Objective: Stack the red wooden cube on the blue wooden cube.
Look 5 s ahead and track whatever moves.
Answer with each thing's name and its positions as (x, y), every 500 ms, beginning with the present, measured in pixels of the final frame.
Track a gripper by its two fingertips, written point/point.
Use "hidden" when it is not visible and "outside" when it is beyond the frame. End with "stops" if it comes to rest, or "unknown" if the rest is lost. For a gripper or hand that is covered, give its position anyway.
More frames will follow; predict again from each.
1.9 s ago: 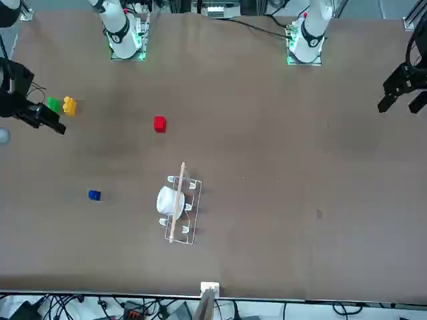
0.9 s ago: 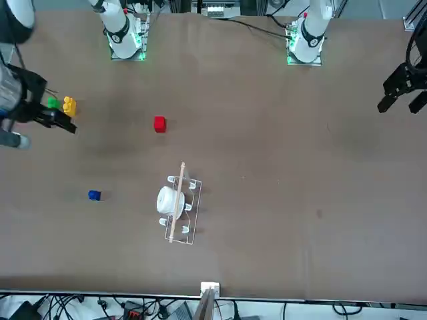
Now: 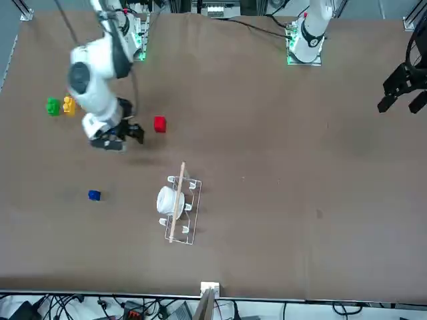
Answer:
red wooden cube: (160, 125) (160, 125) (160, 125) (160, 125) (160, 125) (160, 125) (160, 127) (159, 130) (152, 136) (127, 153) (104, 170)
left gripper: (141, 142)/(124, 140) (164, 129)/(150, 129) (166, 127)/(152, 127) (167, 124)/(154, 126) (167, 123)/(154, 125) (167, 123)/(154, 125) (167, 125)/(154, 127) (167, 127)/(153, 129) (160, 133)/(146, 135) (134, 149)/(120, 152) (112, 165)/(97, 170)

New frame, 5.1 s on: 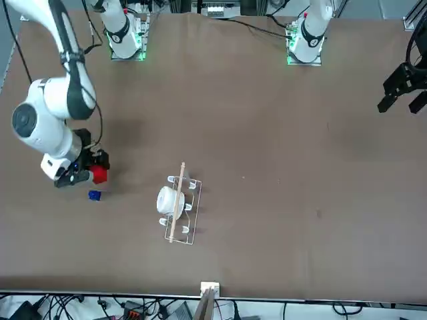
red wooden cube: (98, 174) (93, 183) (84, 189) (84, 192) (85, 192) (85, 193) stops
left gripper: (107, 169)/(91, 175) (101, 176)/(85, 185) (92, 182)/(77, 191) (93, 185)/(78, 194) (94, 185)/(79, 194) (94, 186)/(79, 195) stops

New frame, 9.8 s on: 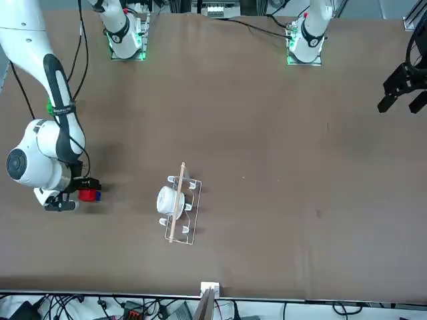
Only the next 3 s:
left gripper: (99, 187)/(79, 197) (90, 183)/(68, 191) (80, 179)/(57, 185) (71, 175)/(46, 179) (49, 152)/(21, 153) (44, 128)/(13, 126) (45, 127)/(15, 125)

